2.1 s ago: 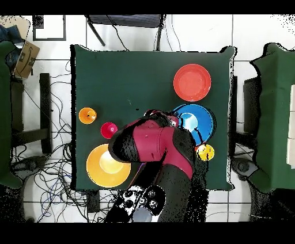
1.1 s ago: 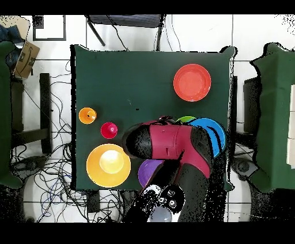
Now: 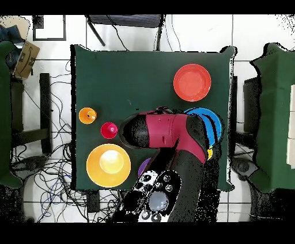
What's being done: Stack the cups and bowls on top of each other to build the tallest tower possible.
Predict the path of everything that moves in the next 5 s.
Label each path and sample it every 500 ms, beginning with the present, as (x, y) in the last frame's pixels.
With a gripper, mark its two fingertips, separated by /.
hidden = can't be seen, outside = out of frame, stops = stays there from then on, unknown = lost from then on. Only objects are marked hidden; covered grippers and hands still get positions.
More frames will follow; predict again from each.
blue bowl: (199, 130) (197, 125) (196, 126) (195, 127) (193, 126) stops
gripper: (186, 114)/(186, 114) (184, 109)/(184, 109) (183, 110)/(183, 110) (182, 112)/(182, 112) (180, 111)/(180, 111) stops

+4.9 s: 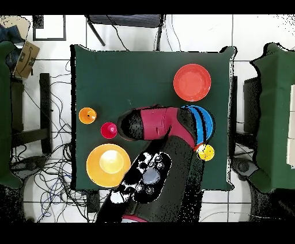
blue bowl: (192, 126) (192, 126) (192, 129) (191, 131) (190, 133) (190, 134) (191, 134) (192, 133) (192, 132) (192, 132) (195, 135)
gripper: (179, 111)/(179, 111) (179, 111)/(179, 111) (179, 113)/(179, 113) (178, 116)/(178, 116) (177, 118)/(177, 118) (177, 119)/(177, 119) (178, 119)/(178, 119) (179, 118)/(179, 118) (179, 119)/(179, 119) (179, 119)/(179, 119) (182, 120)/(182, 120)

